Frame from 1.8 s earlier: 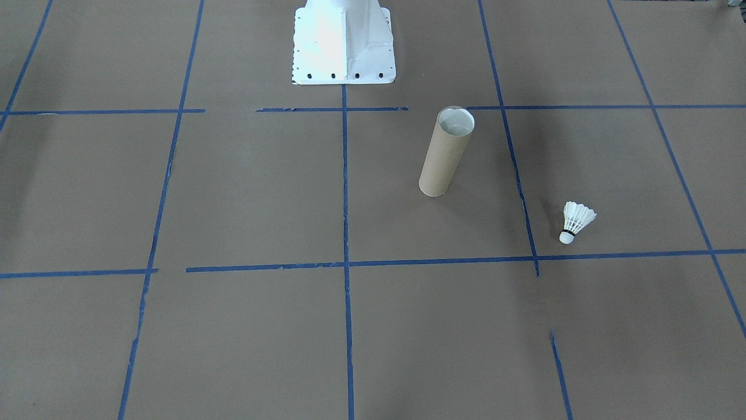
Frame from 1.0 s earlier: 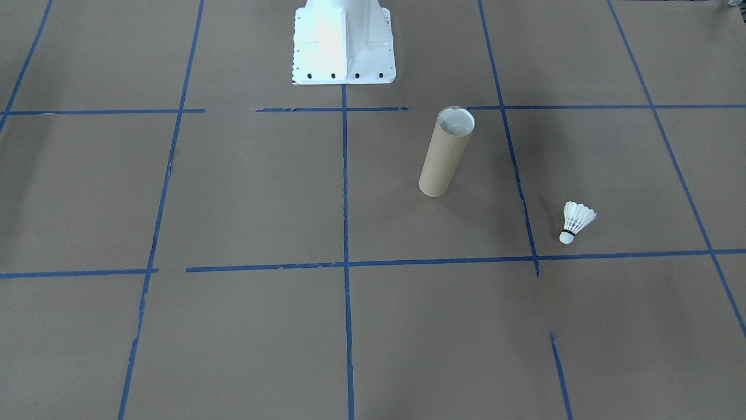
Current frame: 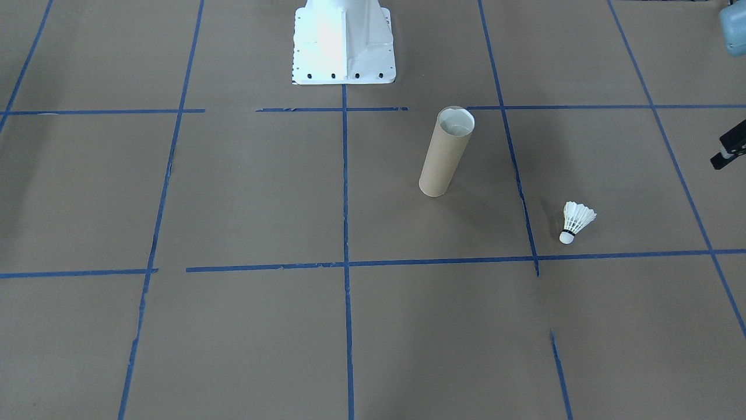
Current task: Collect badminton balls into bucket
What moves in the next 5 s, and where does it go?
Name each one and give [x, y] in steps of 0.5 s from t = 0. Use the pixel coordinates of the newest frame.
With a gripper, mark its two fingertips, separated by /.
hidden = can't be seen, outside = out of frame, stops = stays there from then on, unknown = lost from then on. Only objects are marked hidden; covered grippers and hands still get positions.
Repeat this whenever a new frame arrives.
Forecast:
white feather shuttlecock: [576, 220] [576, 220] [576, 220] [576, 220] [576, 220] [576, 220] [576, 220] [576, 220] [577, 216] [580, 202] [583, 188]
black robot gripper: [713, 162]/[717, 167] [687, 170]/[691, 175] [661, 178]/[666, 183] [631, 185]/[635, 189] [605, 197]/[610, 202] [582, 212]/[587, 216] [576, 215]/[581, 220] [575, 216]/[580, 220] [576, 211]/[581, 215] [580, 195]/[584, 199] [583, 179]/[588, 183]

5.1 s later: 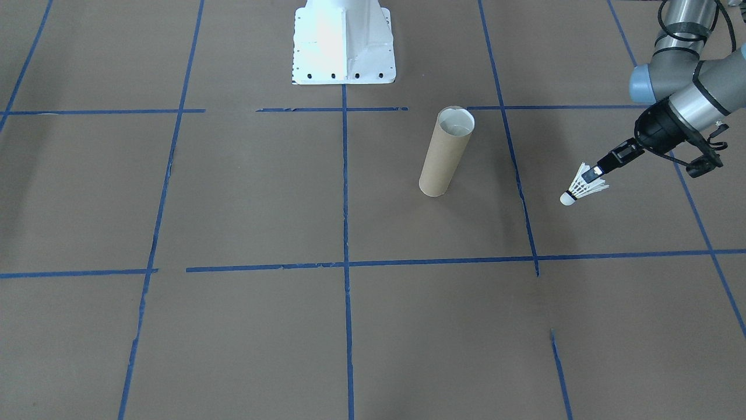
white feather shuttlecock: [584, 186] [602, 175] [621, 164] [632, 151] [636, 140] [634, 156] [604, 144] [575, 132] [550, 124] [527, 119] [504, 113]
black robot gripper: [584, 176]/[589, 181] [601, 161]/[606, 166] [618, 146]/[624, 152] [628, 130]/[634, 136] [630, 118]/[636, 124] [624, 131]/[630, 137] [592, 122]/[598, 126] [560, 112]/[566, 115] [532, 108]/[538, 109] [508, 106]/[514, 107] [484, 104]/[490, 105]

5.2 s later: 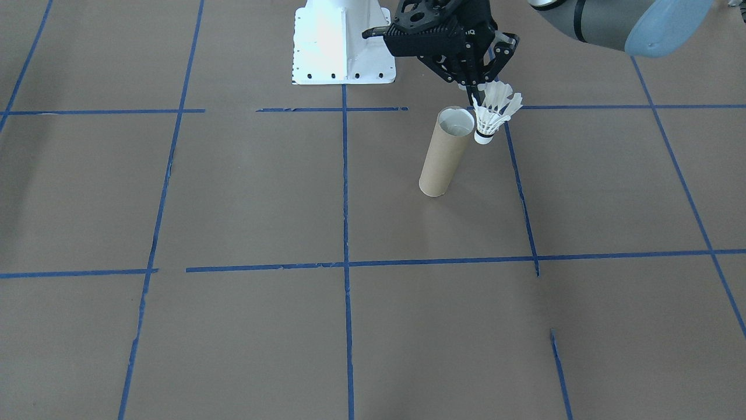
white feather shuttlecock: [494, 111] [482, 105] [471, 101] [467, 103] [464, 105] [467, 107] [458, 120] stops
black robot gripper: [473, 104]/[479, 104] [464, 98]/[469, 98] [454, 94]/[460, 94] [451, 97]/[456, 97] [448, 99]/[454, 99] [449, 100]/[456, 100] [436, 95]/[469, 101] [443, 104]/[491, 114] [459, 119]/[518, 131] [500, 145]/[565, 161] [577, 166]/[636, 185]

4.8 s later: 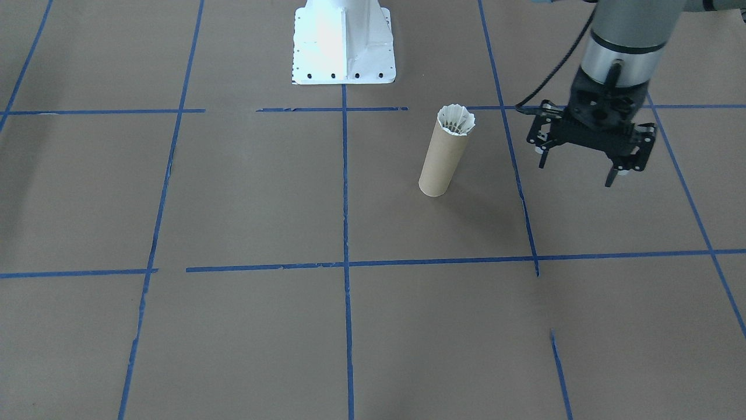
black robot gripper: [541, 167]/[607, 187] [634, 164]/[679, 184] [719, 161]/[745, 181] outside outside outside outside outside outside outside outside

